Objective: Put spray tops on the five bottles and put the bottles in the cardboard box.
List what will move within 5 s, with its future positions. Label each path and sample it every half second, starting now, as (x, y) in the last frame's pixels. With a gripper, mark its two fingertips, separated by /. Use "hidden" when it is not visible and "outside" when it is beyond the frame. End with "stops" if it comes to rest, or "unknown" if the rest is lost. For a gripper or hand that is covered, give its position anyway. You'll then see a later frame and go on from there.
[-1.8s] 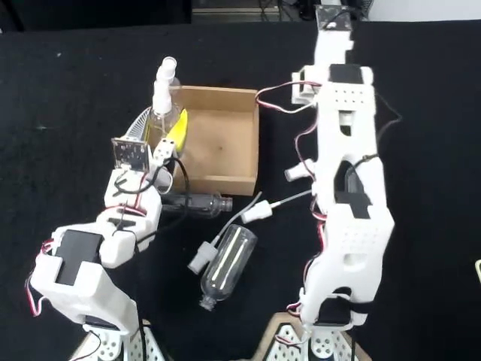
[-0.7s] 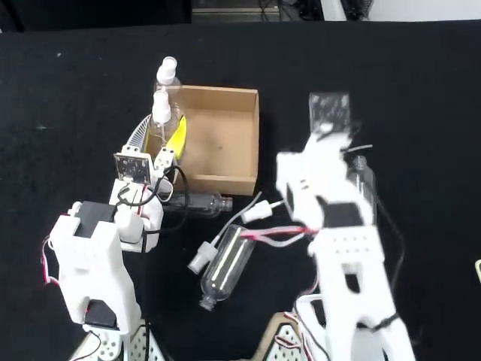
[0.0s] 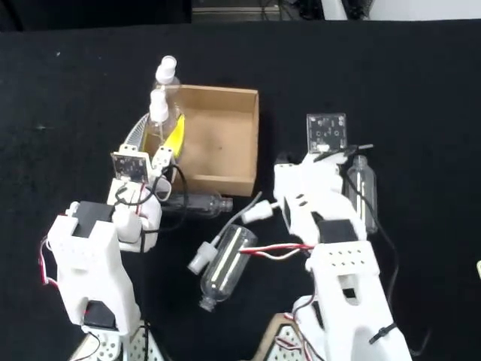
left gripper: (149, 113)/(183, 114) (147, 114)/(183, 115) (147, 114)/(184, 116) (147, 114)/(186, 116) (146, 115)/(186, 117) (145, 116)/(185, 118) (141, 119)/(182, 121) (133, 125)/(178, 127) (99, 131)/(141, 126) (74, 148)/(118, 140) (94, 153)/(136, 149)
right gripper: (283, 155)/(298, 155) (283, 154)/(298, 154) (283, 154)/(298, 154) (283, 154)/(298, 154) (283, 154)/(298, 154) (283, 154)/(298, 154) (283, 154)/(298, 154) (283, 154)/(298, 154) (284, 147)/(299, 147) (285, 138)/(300, 137) (281, 147)/(296, 146)

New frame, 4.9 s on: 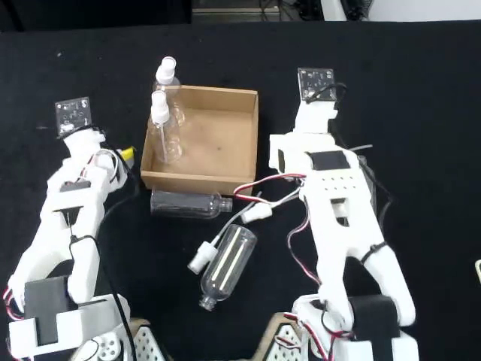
cardboard box: (200, 141) (205, 139) stops
left gripper: (92, 153)/(134, 148) (103, 156)/(145, 153) (108, 161)/(150, 161) (110, 179)/(150, 188) (168, 210)/(196, 239) (172, 212)/(199, 242) (173, 200)/(199, 232) (172, 196)/(198, 229) (173, 193)/(198, 227) stops
right gripper: (281, 147)/(296, 146) (280, 147)/(295, 145) (284, 148)/(299, 146) (311, 154)/(326, 152) (349, 165)/(364, 166) stops

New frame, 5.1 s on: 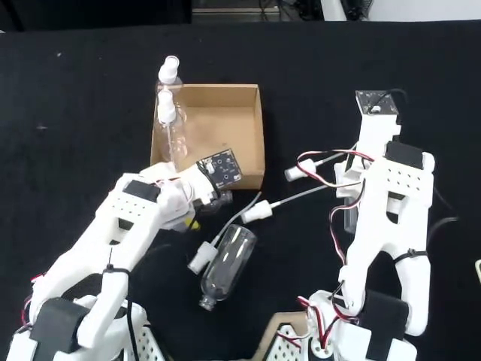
clear plastic bottle: (191, 204) (191, 205) (192, 207) (194, 209) (192, 208) (172, 210) (147, 205) (138, 201) stops
white spray top with tube: (319, 162) (319, 162) (319, 162) (319, 162) (319, 162) (319, 162) (319, 162) (319, 162) (320, 163) (325, 162) (328, 150)
left gripper: (174, 191)/(199, 226) (178, 190)/(203, 225) (181, 190)/(207, 224) (187, 193)/(212, 227) (186, 193)/(208, 226) (164, 198)/(188, 230) (140, 193)/(169, 219) (133, 188)/(165, 210) stops
right gripper: (350, 168)/(365, 170) (350, 168)/(365, 170) (350, 168)/(365, 170) (350, 168)/(365, 170) (351, 166)/(366, 168) (343, 165)/(357, 158) (326, 170)/(332, 148) (314, 176)/(314, 148) (309, 179)/(307, 154) (308, 176)/(307, 158) (306, 156)/(310, 139)

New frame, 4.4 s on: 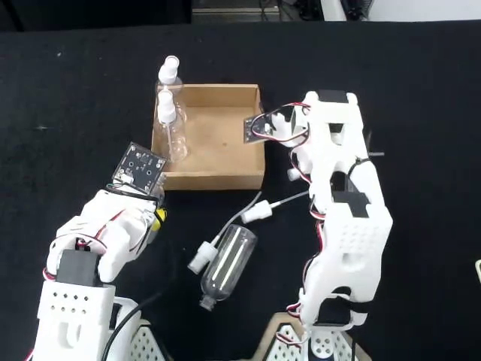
clear plastic bottle: (138, 202) (138, 202) (138, 202) (136, 184) (130, 163) (167, 169) (179, 167) (182, 161) (186, 156) (189, 156) (191, 156)
white spray top with tube: (325, 165) (327, 153) (330, 141) hidden (332, 11) (248, 11) (205, 22) (177, 35) (166, 54) (224, 100) (222, 79)
left gripper: (133, 190)/(165, 211) (133, 190)/(165, 211) (133, 190)/(165, 211) (127, 169)/(165, 184) (115, 153)/(157, 158) (156, 155)/(195, 167) (169, 151)/(207, 167) (172, 143)/(209, 163) (175, 137)/(211, 160) (180, 133)/(215, 156) (182, 132)/(217, 154)
right gripper: (308, 180)/(307, 162) (306, 160)/(309, 143) (305, 140)/(312, 123) (312, 65)/(329, 49) (310, 14)/(343, 6) (215, 1)/(263, 0) (169, 12)/(217, 5) (143, 26)/(185, 11) (133, 49)/(172, 24) (193, 107)/(234, 68) (190, 79)/(236, 50)

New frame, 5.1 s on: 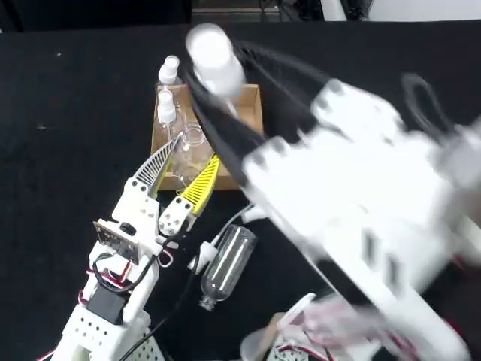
white spray top with tube: (219, 71) (149, 39) (136, 34) (170, 53) (267, 111) (365, 168) (226, 100) (201, 63) (193, 66) (180, 76) (177, 102)
left gripper: (183, 132)/(218, 153) (182, 134)/(218, 155) (181, 135)/(217, 157) (182, 134)/(218, 155) (183, 134)/(219, 153) (183, 133)/(220, 150) (184, 134)/(220, 152) (182, 132)/(218, 153) (175, 132)/(214, 154) (173, 134)/(211, 157) (170, 137)/(211, 157)
right gripper: (186, 69)/(233, 44) (119, 29)/(153, 9) (107, 27)/(139, 8) (140, 46)/(175, 25) (232, 108)/(272, 80) (325, 169)/(370, 135) (204, 95)/(243, 78) (178, 51)/(216, 37) (168, 58)/(211, 37) (156, 69)/(193, 51) (156, 92)/(186, 78)

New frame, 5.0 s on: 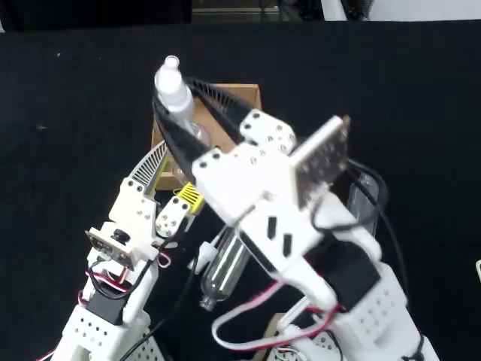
clear plastic bottle: (188, 154) (188, 154) (188, 154) (151, 142) (77, 122) hidden hidden hidden hidden hidden hidden
white spray top with tube: (177, 102) (181, 120) (184, 132) (144, 116) (61, 87) hidden hidden hidden hidden hidden hidden
left gripper: (170, 137)/(211, 157) (171, 136)/(213, 155) (172, 136)/(216, 151) (134, 127)/(179, 132) (53, 111)/(101, 102) outside outside outside outside outside outside
right gripper: (156, 92)/(186, 78) (177, 99)/(207, 77) (253, 94)/(286, 77) (312, 116)/(338, 114) (296, 142)/(314, 144) (287, 147)/(304, 149) stops

